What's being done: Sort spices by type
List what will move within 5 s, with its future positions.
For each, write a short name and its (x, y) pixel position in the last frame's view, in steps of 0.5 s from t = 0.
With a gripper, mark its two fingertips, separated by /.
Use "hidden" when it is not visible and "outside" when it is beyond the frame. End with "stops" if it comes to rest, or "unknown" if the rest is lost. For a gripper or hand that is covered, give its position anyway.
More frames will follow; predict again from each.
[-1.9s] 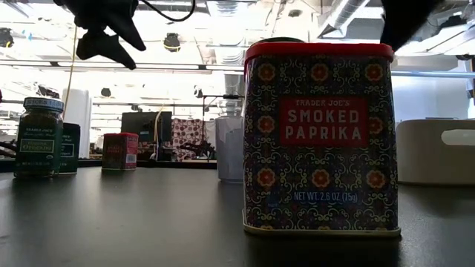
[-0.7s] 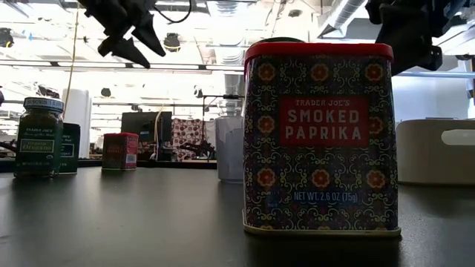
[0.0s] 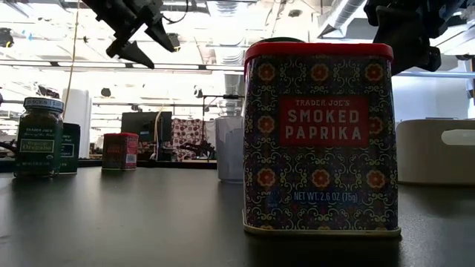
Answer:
small red paprika tin: (120, 151) (120, 151) (120, 151) (120, 151) (120, 151) (120, 151) (140, 129) (183, 90) (248, 49) hidden hidden
robot's left gripper: (156, 61)/(173, 48) (151, 83)/(153, 82) (135, 106)/(124, 102) (130, 121)/(109, 121) (131, 129)/(105, 131) (128, 136)/(106, 138) (125, 131)/(113, 133) (173, 75)/(170, 74) (237, 63)/(237, 61) (238, 117)/(235, 118) (242, 130)/(239, 130)
robot's right gripper: (347, 87)/(355, 100) (346, 86)/(354, 99) (344, 83)/(352, 97) (343, 81)/(351, 95) (342, 80)/(350, 94) stops

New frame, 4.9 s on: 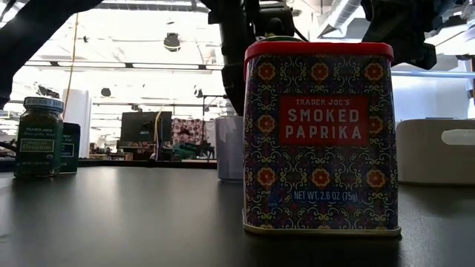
robot's left gripper: (241, 128)/(238, 128) (243, 128)/(242, 130) (252, 127)/(252, 129) (244, 139)/(244, 141) (245, 138)/(245, 142) (245, 138)/(244, 142) (241, 128)/(242, 131) (227, 95)/(231, 95) (166, 62)/(167, 56) (122, 54)/(128, 38) (67, 55)/(77, 45)

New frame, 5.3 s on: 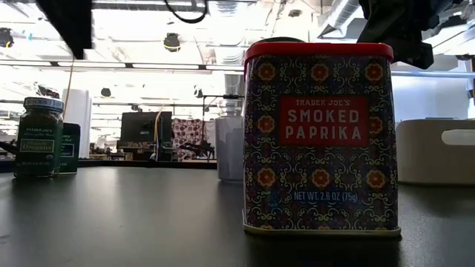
robot's left gripper: (79, 56)/(82, 49) (78, 61)/(90, 58) (24, 52)/outside outside outside outside outside outside outside outside outside
robot's right gripper: (337, 74)/(344, 90) (336, 74)/(344, 90) (337, 74)/(344, 90) (332, 76)/(342, 91) (328, 78)/(339, 93) (329, 79)/(339, 94) (329, 80)/(339, 94) (329, 79)/(339, 94) (329, 79)/(339, 94) (329, 79)/(339, 93) (333, 84)/(340, 95)

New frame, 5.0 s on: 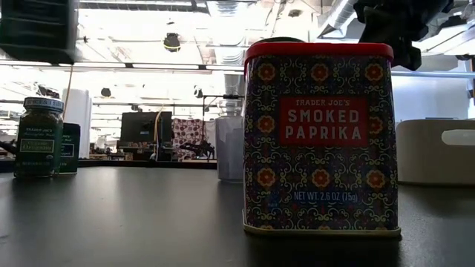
green black pepper tin: (39, 18) (217, 15) (271, 8) (271, 8) (272, 7) (271, 5) (271, 4) (291, 4) (340, 2) (367, 7) hidden
robot's left gripper: outside (188, 1)/outside (242, 5)/outside (243, 7)/outside (244, 6)/outside (243, 6)/outside (243, 6)/outside (246, 7)/outside (227, 20)/(225, 9) (211, 16)/outside outside
robot's right gripper: (333, 84)/(340, 95) (333, 76)/(340, 93) (332, 47)/(340, 84) outside/(300, 37) outside/(263, 28) outside/(254, 15) outside/(254, 10) (254, 1)/(255, 14) outside/(321, 5) (341, 1)/(342, 14) outside

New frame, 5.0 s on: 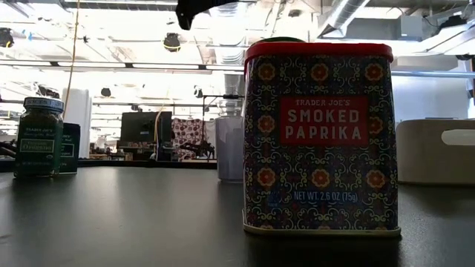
green black pepper tin: hidden hidden hidden hidden hidden (269, 1) (258, 3) (252, 13) (251, 17) stops
robot's left gripper: outside outside outside outside outside outside (255, 11)/(255, 3) (245, 33)/(244, 28) (243, 37)/(242, 32) (245, 33)/(244, 29) (241, 40)/(239, 36)
robot's right gripper: outside outside outside outside outside outside outside outside/(269, 6) outside/(255, 16) (248, 11)/(252, 28) (247, 11)/(250, 25)

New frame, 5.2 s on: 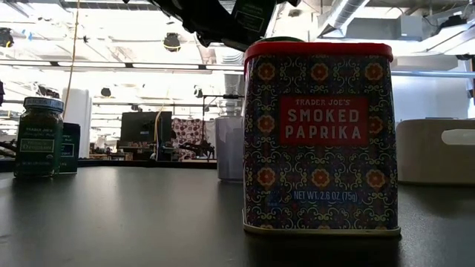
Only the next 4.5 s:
green black pepper tin: (252, 21) (256, 26) (261, 31) (293, 43) (363, 65) (419, 90) (415, 118) (414, 124) (414, 128) hidden
robot's left gripper: (241, 41)/(239, 36) (240, 42)/(238, 37) (240, 42)/(239, 36) (231, 38)/(228, 30) (209, 33)/(207, 22) (208, 35)/(206, 23) (207, 33)/(205, 20) stops
robot's right gripper: (248, 13)/(250, 22) (248, 12)/(250, 21) (248, 12)/(250, 22) (284, 37)/(286, 44) (380, 56)/(375, 60) (407, 93)/(398, 96) (399, 123)/(389, 124) (396, 123)/(386, 124) (400, 128)/(387, 128) (399, 141)/(386, 141)

